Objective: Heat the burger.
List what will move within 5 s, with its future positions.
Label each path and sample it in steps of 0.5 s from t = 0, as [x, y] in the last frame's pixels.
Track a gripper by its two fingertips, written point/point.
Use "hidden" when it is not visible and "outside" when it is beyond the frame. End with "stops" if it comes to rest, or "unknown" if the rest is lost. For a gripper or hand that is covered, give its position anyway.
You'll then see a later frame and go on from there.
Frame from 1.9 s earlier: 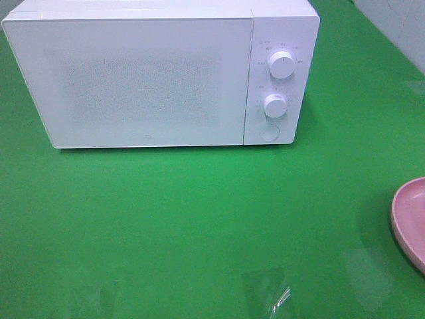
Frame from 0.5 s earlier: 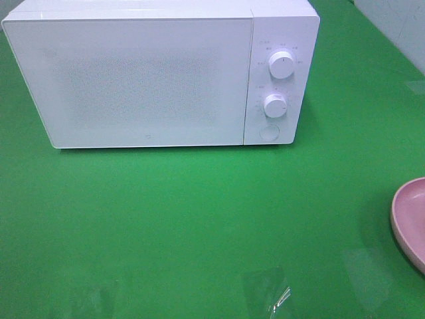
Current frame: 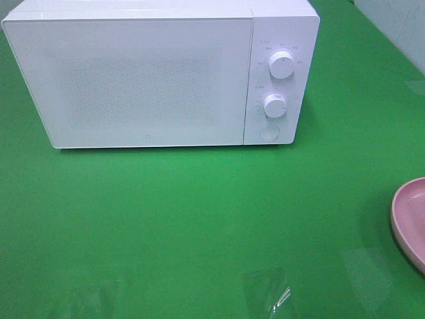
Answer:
black robot gripper: outside outside [395, 93]/[400, 96] [357, 95]/[363, 98] [319, 100]/[327, 103] [290, 135]/[300, 139] [294, 123]/[303, 127] [295, 139]/[298, 148] [293, 155]/[295, 164] [290, 168]/[293, 176] [284, 154]/[285, 162]

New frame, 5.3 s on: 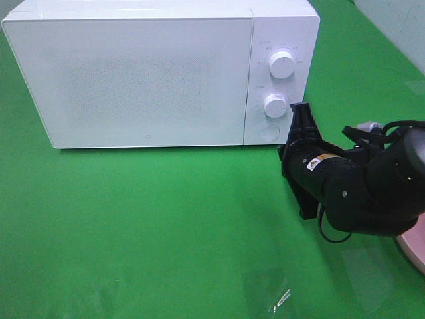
white microwave door: [135, 82] [135, 82] [135, 82] [135, 82] [135, 82] [134, 87] [122, 112] [89, 138] [86, 139] [84, 141] [82, 142]
black robot gripper: [280, 147]/[282, 154] [270, 139]/[271, 146] [268, 130]/[270, 136] [269, 127]/[270, 134] [266, 128]/[267, 135] [265, 128]/[266, 134] [264, 128]/[265, 135] [263, 128]/[265, 135] [259, 132]/[262, 138] [255, 135]/[259, 141] [253, 141]/[258, 146]

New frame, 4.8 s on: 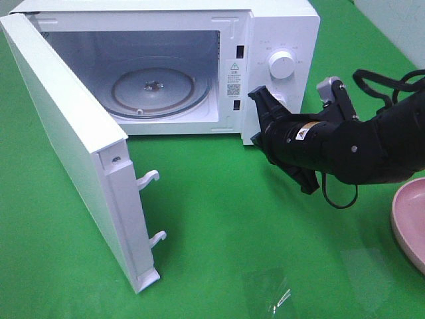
black robot gripper: [253, 138]/[257, 142] [254, 145]/[259, 151] [258, 152]/[265, 158] [279, 174]/[292, 177] [304, 199]/[325, 200] [329, 225]/[358, 223] [364, 215]/[384, 215] [399, 205]/[410, 207] [416, 215]/[424, 212] [400, 243]/[423, 230] [381, 256]/[417, 234]

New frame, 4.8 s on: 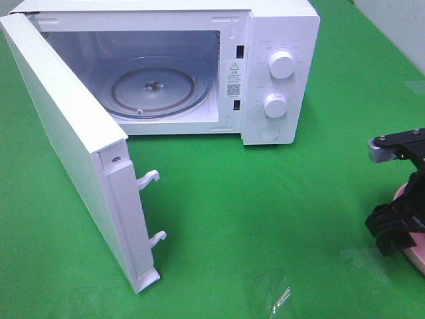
pink plate: [424, 227] [424, 227] [424, 227] [424, 227] hidden hidden hidden hidden [424, 194] [424, 201] [412, 196]
burger with lettuce: hidden hidden hidden hidden hidden hidden hidden hidden hidden [424, 177] [409, 170]
black robot gripper: [384, 253]/[420, 233] [375, 262]/[413, 235] [388, 257]/[413, 239] [401, 253]/[412, 243] [415, 255]/[421, 246] [423, 255]/[424, 246] [424, 242]/[424, 234] [424, 229]/[424, 220] [424, 230]/[424, 221] [415, 242]/[418, 233] [406, 240]/[408, 231]

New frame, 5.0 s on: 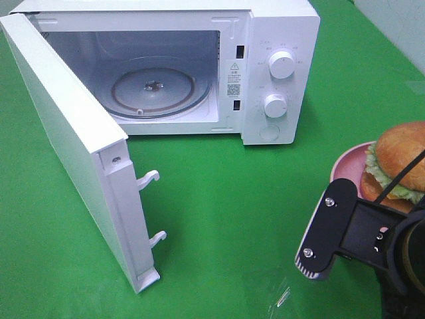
pink plate: [412, 196] [361, 190] [311, 184] [280, 176] [269, 175] [265, 178] [256, 167] [247, 156] [214, 148] [193, 147] [177, 136]
burger with lettuce: [409, 170] [352, 162] [295, 154] [261, 147] [250, 150] [247, 154] [239, 142] [232, 130] [199, 126] [175, 126] [159, 115]
black robot gripper: [406, 240]/[408, 231] [371, 232]/[373, 222] [337, 224]/[338, 213] [320, 213]/[321, 202] [320, 207]/[320, 197] [320, 206]/[321, 196] [312, 193]/[313, 183] [304, 181]/[305, 171] [269, 173]/[270, 163] [240, 173]/[241, 164] [215, 162]/[216, 153]

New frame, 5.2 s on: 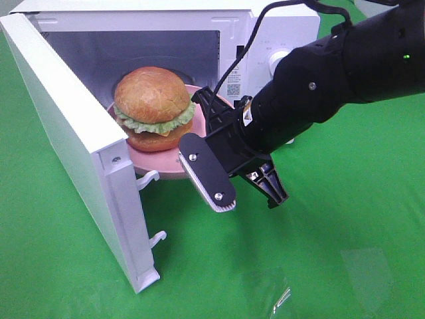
pink plate: [171, 131] [159, 122] [155, 108] [155, 103] [155, 98] [158, 93] [161, 90] [159, 91] stops
burger with lettuce: [154, 109] [144, 100] [145, 87] [145, 81] [145, 75] [148, 70] [153, 67] [150, 68] stops
black robot gripper: [206, 156]/[207, 147] [187, 146]/[188, 138] [177, 131]/[179, 123] [172, 125]/[173, 117] [168, 119]/[169, 112] [169, 114]/[171, 107] [174, 112]/[175, 104] [173, 115]/[174, 102] [173, 118]/[174, 99] [179, 124]/[179, 92] [198, 137]/[199, 102]

